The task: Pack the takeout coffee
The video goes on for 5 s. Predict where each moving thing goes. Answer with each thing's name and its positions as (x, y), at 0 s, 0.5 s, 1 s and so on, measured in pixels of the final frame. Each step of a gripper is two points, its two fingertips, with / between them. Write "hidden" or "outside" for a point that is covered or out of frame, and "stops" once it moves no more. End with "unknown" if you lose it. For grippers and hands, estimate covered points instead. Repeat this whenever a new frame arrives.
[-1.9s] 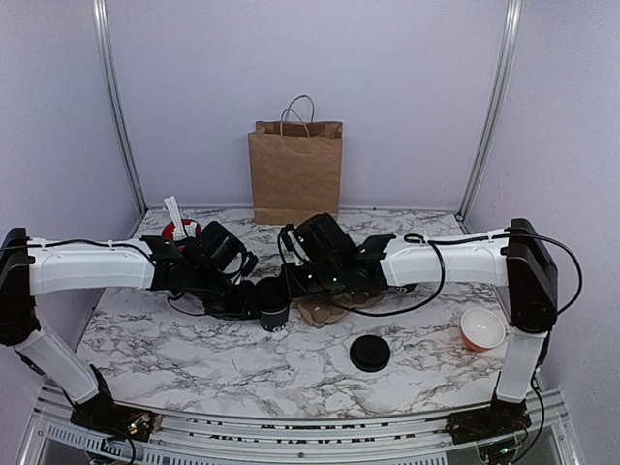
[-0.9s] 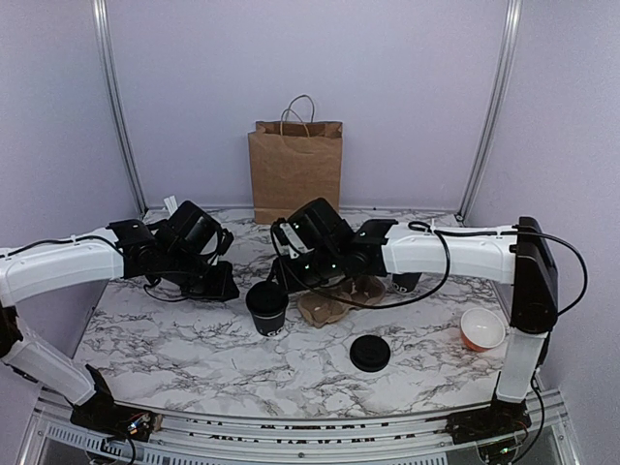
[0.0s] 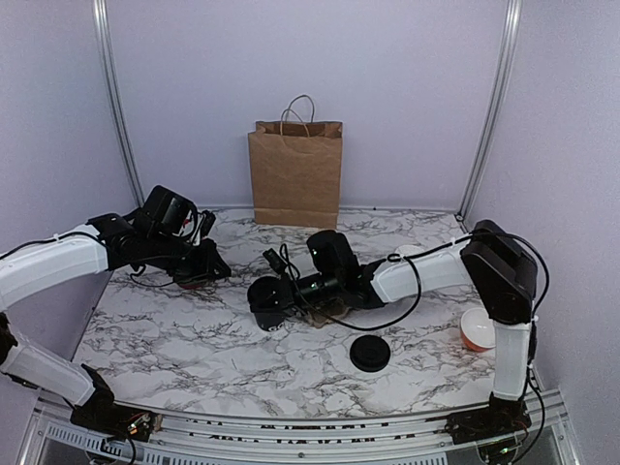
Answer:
black lidded coffee cup: (267, 303) (267, 297) (268, 297) (268, 297) (268, 297) (268, 297) (268, 297) (268, 297) (262, 300) (226, 300) (180, 299)
robot's left gripper: (226, 274)/(229, 273) (226, 275)/(229, 274) (225, 271)/(229, 270) (227, 263)/(240, 260) (239, 269)/(275, 272) (249, 276)/(287, 287) (250, 276)/(286, 289) (253, 279)/(284, 289) (249, 282)/(278, 291) (219, 290)/(249, 299) (157, 295)/(187, 296)
robot's right gripper: (253, 308)/(253, 308) (257, 309)/(257, 309) (256, 282)/(256, 282) (271, 268)/(282, 268) (303, 234)/(337, 232) (328, 230)/(368, 228) (328, 230)/(367, 228) (328, 235)/(367, 232) (326, 236)/(365, 233) (320, 241)/(359, 237) (306, 239)/(344, 234)

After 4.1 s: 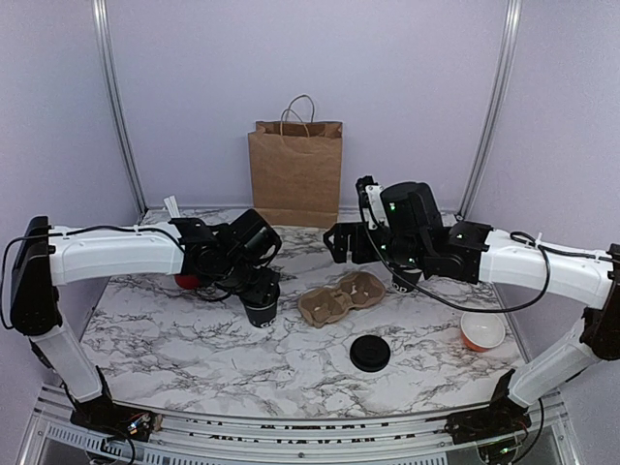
black lidded coffee cup: (260, 300) (214, 299) (169, 299) (155, 299) stops
robot's left gripper: (244, 283)/(273, 293) (205, 292)/(235, 300) (146, 291)/(176, 290) (134, 288)/(166, 285) (128, 284)/(167, 280) (125, 258)/(165, 253) (140, 244)/(179, 242) (152, 247)/(191, 248) (152, 245)/(192, 247) (151, 244)/(191, 245) (149, 243)/(188, 243)
robot's right gripper: (326, 237)/(365, 234) (315, 244)/(353, 239) (305, 240)/(343, 234) (300, 229)/(338, 224) (293, 217)/(331, 210) (333, 174)/(364, 175) (346, 135)/(370, 144) (336, 138)/(356, 148) (337, 155)/(353, 163) (336, 149)/(351, 150) (331, 161)/(339, 159)

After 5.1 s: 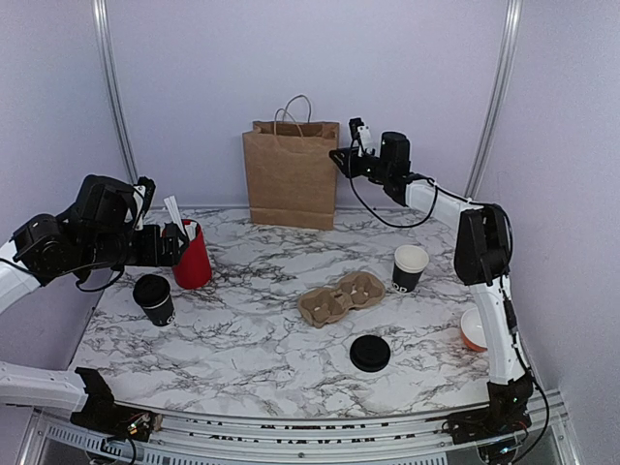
brown paper bag: (292, 174) (286, 175) (281, 176) (276, 176) (269, 177) (271, 192) (249, 223) (250, 227) (253, 224) (254, 224) (263, 231)
robot's left gripper: (148, 243)/(188, 242) (150, 244)/(190, 244) (154, 246)/(194, 246) (155, 243)/(194, 243) (155, 244)/(195, 242) (180, 213)/(217, 200) (193, 179)/(225, 155) (202, 168)/(228, 148) (209, 159)/(228, 145) (219, 155)/(222, 153) (246, 154)/(246, 154)
robot's right gripper: (332, 156)/(336, 154) (326, 154)/(326, 154) (316, 165)/(324, 162) (307, 173)/(315, 169) (304, 174)/(304, 174) (286, 188)/(286, 188) (267, 229)/(267, 229) (267, 237)/(273, 236) (264, 233)/(290, 231) (310, 231)/(347, 229) (353, 231)/(389, 228)

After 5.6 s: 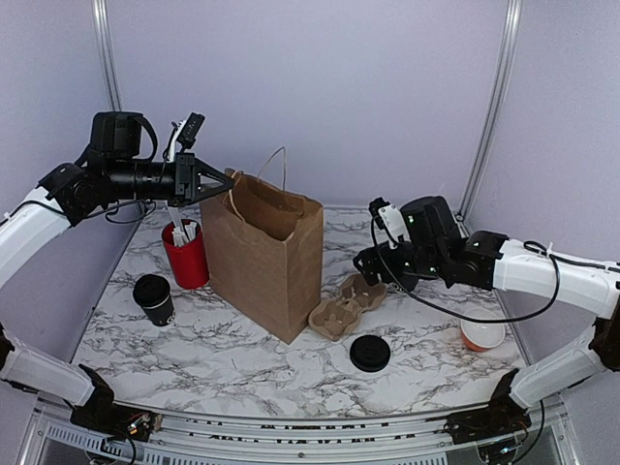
brown paper bag: (263, 253) (257, 258) (253, 265) (253, 273) (255, 279) (256, 279) (257, 279) (256, 276) (252, 274) stops
robot's left gripper: (232, 184)/(232, 184) (207, 197)/(207, 197) (204, 200)/(204, 200) (219, 202)/(219, 202) (229, 202)/(229, 202) (206, 191)/(207, 190) (201, 193)/(201, 193) (208, 183)/(208, 183) (202, 181)/(206, 180) (182, 183)/(194, 179) (178, 182)/(190, 178)
robot's right gripper: (355, 262)/(389, 248) (347, 276)/(377, 259) (321, 276)/(349, 262) (299, 304)/(325, 284) (298, 305)/(326, 285) (329, 275)/(359, 256) (341, 293)/(366, 274) (340, 297)/(365, 279) (342, 300)/(366, 281) (340, 306)/(362, 288) (340, 314)/(358, 297)

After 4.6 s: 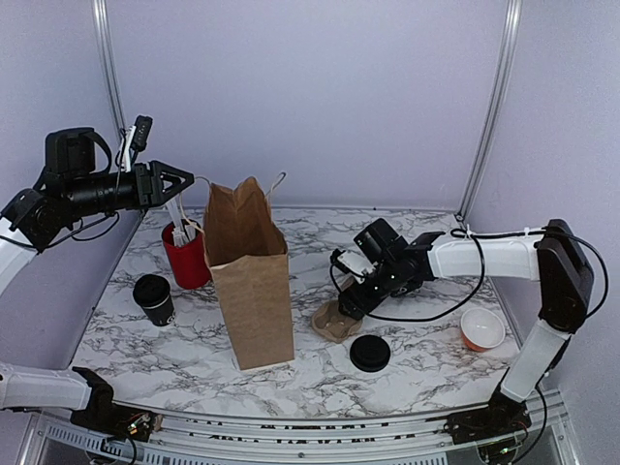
brown paper bag: (250, 274) (250, 274) (250, 274) (250, 274) (250, 274) (244, 265) (250, 269) (256, 280) (258, 289) (274, 285) (300, 280)
cardboard cup carrier: (349, 309) (349, 309) (348, 310) (345, 305) (345, 290) (350, 261) (372, 214) (362, 215) (328, 245) stops
robot's left gripper: (180, 182)/(192, 178) (178, 183)/(190, 179) (173, 185)/(187, 179) (172, 190)/(189, 182) (189, 188)/(197, 185) (206, 166)/(206, 166) (246, 174)/(246, 174) (277, 188)/(277, 188) (282, 187)/(282, 187) (286, 187)/(286, 187) (310, 185)/(310, 185)
robot's right gripper: (341, 311)/(363, 292) (340, 314)/(357, 298) (340, 322)/(355, 307) (339, 313)/(349, 304) (339, 296)/(348, 288) (342, 272)/(352, 265) (374, 207)/(387, 201) (371, 172)/(384, 166) (320, 250)/(328, 238) (305, 264)/(310, 252) (310, 267)/(316, 256)

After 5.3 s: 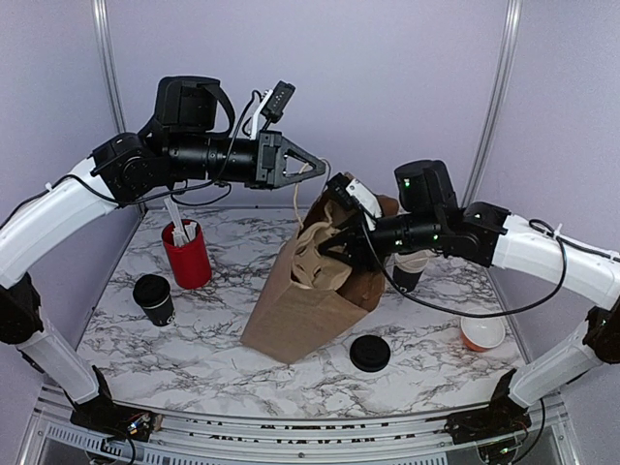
brown paper bag: (316, 277) (302, 277) (295, 273) (287, 268) (285, 267) (278, 268) (270, 268) (259, 264) stops
cardboard cup carrier: (329, 247) (321, 255) (309, 255) (301, 246) (296, 245) (287, 262) (279, 276) hidden hidden hidden hidden
robot's left gripper: (324, 169)/(324, 169) (301, 178)/(301, 178) (276, 171)/(276, 171) (272, 175)/(272, 175) (269, 175)/(269, 175) (267, 172)/(267, 172) (267, 172)/(267, 172) (252, 169)/(256, 165) (215, 167)/(235, 155) (167, 178)/(198, 163) (133, 244)/(171, 230)
robot's right gripper: (320, 249)/(327, 239) (317, 258)/(325, 248) (307, 250)/(315, 241) (299, 241)/(309, 233) (294, 238)/(306, 230) (284, 226)/(308, 210) (284, 205)/(314, 188) (306, 166)/(341, 153) (330, 180)/(366, 170) (346, 195)/(383, 185) (349, 211)/(386, 201)

